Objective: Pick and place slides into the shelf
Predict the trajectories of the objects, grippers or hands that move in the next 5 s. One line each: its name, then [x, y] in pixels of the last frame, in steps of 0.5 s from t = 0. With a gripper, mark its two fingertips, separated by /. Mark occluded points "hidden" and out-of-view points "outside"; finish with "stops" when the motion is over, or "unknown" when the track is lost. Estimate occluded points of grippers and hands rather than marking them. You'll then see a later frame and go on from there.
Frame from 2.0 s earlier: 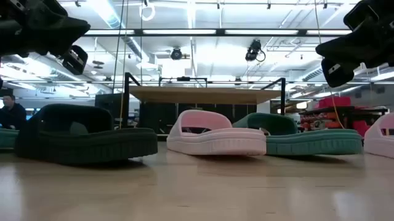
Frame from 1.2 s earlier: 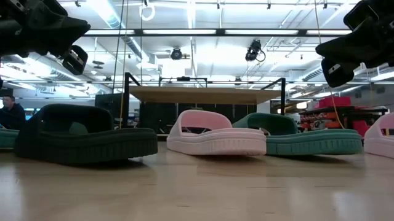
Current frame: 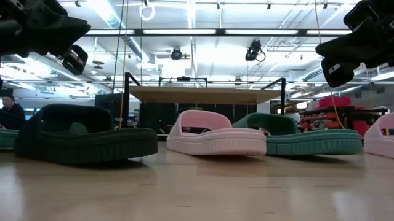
pink slide sandal: [216, 134] [216, 134] [216, 134] [216, 134] [216, 134] [216, 134] [216, 134] [214, 129] [211, 121] [226, 76] [240, 67]
robot's left gripper: [88, 27]/[85, 23] outside outside [138, 11]/[132, 4] [150, 43]/[144, 40] [156, 38]/[153, 36] stops
robot's right gripper: [317, 47]/[316, 49] [317, 47]/[316, 49] [316, 35]/[314, 36] [312, 26]/[311, 27] [288, 42]/[284, 48] [225, 79]/[221, 76] [197, 116]/[195, 110] [199, 124]/[200, 116] [200, 111]/[200, 111] [229, 21]/[229, 21] [243, 63]/[244, 62]

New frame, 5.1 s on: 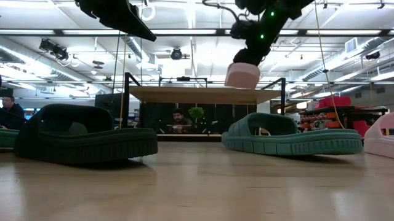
pink slide sandal: [243, 76] [253, 81] [261, 82] [264, 82] [267, 82] stops
wooden shelf with black frame: [204, 108] [208, 108] [212, 108] [214, 108] [217, 109] stops
robot's right gripper: [245, 67]/[245, 67] [255, 78]/[255, 78] [259, 80]/[259, 79] [263, 80]/[263, 79] [264, 81]/[263, 76] [267, 78]/[266, 71] [263, 74]/[262, 66] [288, 40]/[289, 46] outside/[375, 17] outside outside

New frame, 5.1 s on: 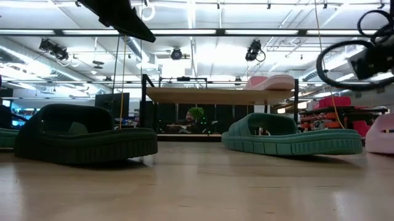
pink slide sandal: [386, 134] [384, 134] [384, 134] [384, 134] [384, 134] [384, 133] [380, 121] [335, 76] [254, 31] [238, 60] [234, 74]
robot's right gripper: outside [392, 122]/[391, 121] [280, 34]/[280, 35] [387, 100]/[387, 100] outside outside outside [305, 67]/[305, 66] [246, 29]/[246, 29] [227, 55]/[227, 55] [230, 73]/[230, 72]

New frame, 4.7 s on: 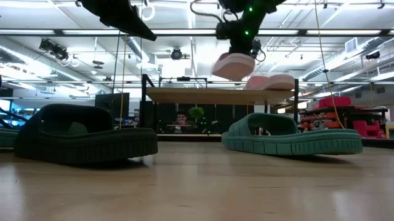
pink slide sandal: [233, 66] [234, 79] [238, 81] [243, 82] [242, 82] [243, 82] [244, 80] [245, 77] [247, 75] [242, 76] [241, 80]
robot's right gripper: [232, 64]/[232, 64] [229, 79]/[229, 78] [234, 81]/[234, 80] [239, 83]/[238, 82] [239, 83]/[239, 77] [243, 85]/[243, 79] [244, 77]/[244, 71] [244, 59]/[245, 55] [242, 75]/[244, 71] [239, 73]/[241, 69] [241, 78]/[243, 75]

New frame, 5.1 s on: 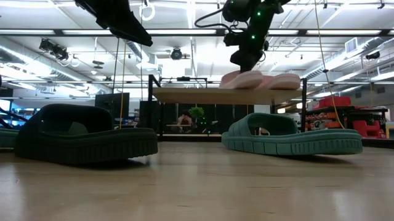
pink slide sandal: [241, 80] [243, 82] [243, 82] [243, 82] [243, 82] [246, 83] [249, 83] stops
robot's left gripper: [152, 44]/[151, 39] [152, 44]/[151, 39] [152, 44]/[151, 39] [153, 42]/[153, 37] [160, 31]/[160, 26] [161, 31]/[160, 26] [160, 32]/[159, 27] [156, 37]/[152, 36] [124, 55]/[113, 56] [76, 71]/[61, 71] [75, 105]/[56, 112]
robot's right gripper: [242, 77]/[245, 75] [244, 81]/[248, 77] [241, 67]/[245, 65] [221, 58]/[224, 59] [209, 78]/[209, 78] [216, 86]/[216, 86] [222, 88]/[222, 88] [214, 85]/[215, 84] [206, 48]/[207, 48] [214, 30]/[214, 31] [215, 28]/[215, 29]

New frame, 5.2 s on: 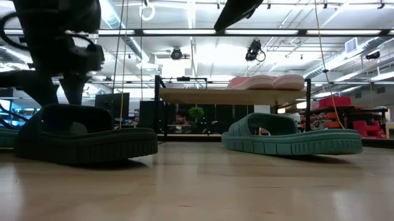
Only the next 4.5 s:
green slide sandal: [36, 133] [49, 100] [62, 68] [70, 47] [72, 45] [73, 45] [60, 85] [53, 105] [46, 124] [43, 131]
black slide sandal: [86, 136] [90, 134] [95, 133] [97, 133] stops
robot's left gripper: [78, 113]/[61, 121] [81, 118]/[75, 123] [89, 75]/[89, 75] [98, 49]/[98, 50] [99, 49]/[98, 49] [99, 49]/[98, 49] [92, 86]/[92, 87] [78, 108]/[77, 112] [74, 105]/[70, 111] [67, 99]/[65, 105]
robot's right gripper: [215, 28]/[215, 30] [215, 28]/[215, 30] [229, 39]/[229, 40] [273, 53]/[266, 55] [273, 115]/[262, 107] [260, 115]/[255, 106] [261, 116]/[255, 108] [261, 116]/[255, 108] [259, 116]/[254, 108] [257, 116]/[253, 108]

